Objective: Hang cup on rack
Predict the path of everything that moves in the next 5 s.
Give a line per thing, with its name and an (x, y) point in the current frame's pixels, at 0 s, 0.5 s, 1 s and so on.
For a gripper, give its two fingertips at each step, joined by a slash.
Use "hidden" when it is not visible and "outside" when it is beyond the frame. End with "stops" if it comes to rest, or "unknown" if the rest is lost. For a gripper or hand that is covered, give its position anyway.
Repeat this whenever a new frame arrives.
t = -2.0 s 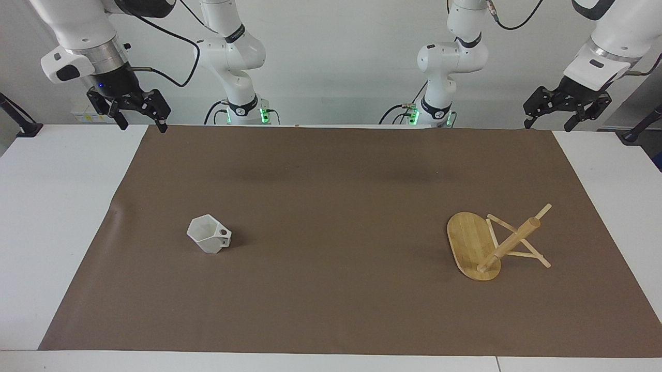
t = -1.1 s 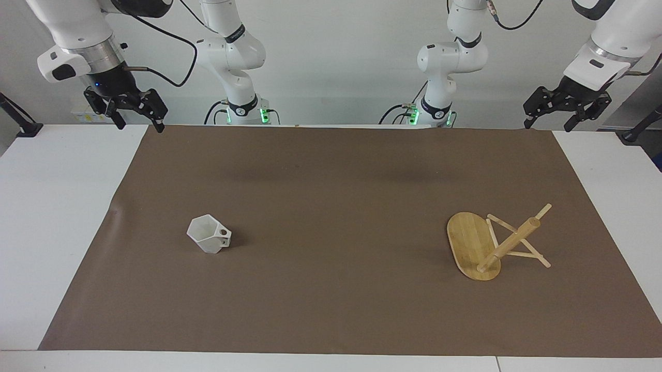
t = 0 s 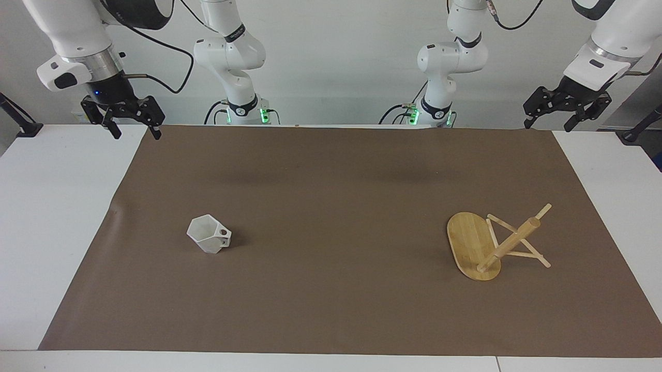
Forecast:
white faceted cup: (209, 234) (209, 234) (209, 234) (209, 234) (209, 234) (209, 234) (209, 234) (211, 235) (228, 230) (272, 218) (307, 207)
robot's left gripper: (529, 125)/(567, 128) (529, 125)/(567, 128) (529, 125)/(567, 128) (529, 125)/(567, 128) (529, 125)/(567, 128) (529, 125)/(567, 128) (529, 125)/(567, 128) (529, 125)/(566, 127) (507, 121)/(545, 126) (501, 121)/(539, 126) (501, 120)/(539, 126)
robot's right gripper: (125, 155)/(161, 155) (138, 187)/(172, 188) (155, 218)/(184, 222) (164, 225)/(193, 228) (170, 229)/(198, 232) (175, 231)/(197, 233) (189, 233)/(200, 234) (195, 234)/(196, 234) (209, 230)/(210, 230) (264, 219)/(265, 219) (320, 201)/(321, 200)

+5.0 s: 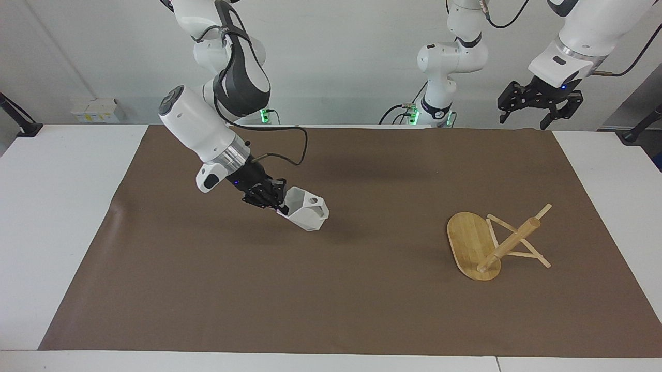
white faceted cup: (303, 209) (364, 178) (377, 152) (380, 141) (383, 138) (383, 137) (383, 138) (382, 139) (382, 140) (389, 146) (415, 172)
robot's left gripper: (501, 120)/(539, 126) (502, 117)/(540, 123) (477, 131)/(509, 148) (439, 133)/(465, 156) (408, 135)/(427, 162) (391, 138)/(409, 164) (381, 137)/(400, 163) (376, 141)/(391, 160) (377, 141)/(392, 161) (382, 144)/(397, 163) (410, 165)/(430, 181)
robot's right gripper: (316, 203)/(317, 202) (353, 180)/(354, 179) (359, 161)/(360, 160) (361, 150)/(363, 150) (364, 148)/(365, 148) (364, 148)/(365, 147) (364, 148)/(365, 147) (362, 149)/(363, 149) (352, 155)/(365, 147) (340, 157)/(370, 140) (284, 162)/(314, 151)

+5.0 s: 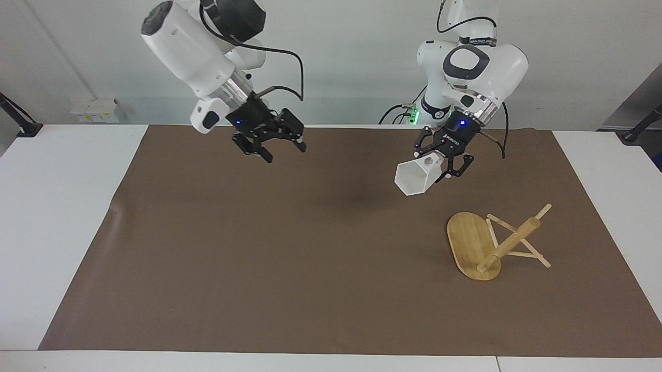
white faceted cup: (418, 175) (431, 184) (448, 208) (467, 222) (480, 227) (488, 235) (493, 235) (493, 241) stops
robot's left gripper: (412, 167)/(433, 183) (435, 188)/(458, 200) (447, 206)/(471, 216) (457, 213)/(483, 223) (462, 220)/(486, 229) (465, 223)/(487, 230) (470, 225)/(491, 230) (471, 222)/(498, 229) (480, 220)/(508, 227) (498, 204)/(528, 214) (508, 185)/(542, 193)
robot's right gripper: (274, 160)/(304, 150) (183, 159)/(217, 161) (128, 156)/(161, 164) (113, 151)/(147, 160) (122, 142)/(156, 150) (129, 138)/(162, 145) (140, 130)/(174, 136) (137, 129)/(171, 135) (126, 130)/(160, 136) stops

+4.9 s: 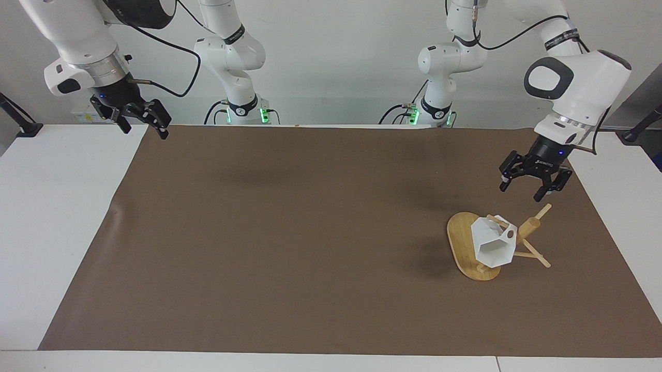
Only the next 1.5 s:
robot's left gripper: (504, 191)/(536, 200) (505, 169)/(541, 175) (478, 148)/(516, 154) (500, 134)/(540, 138)

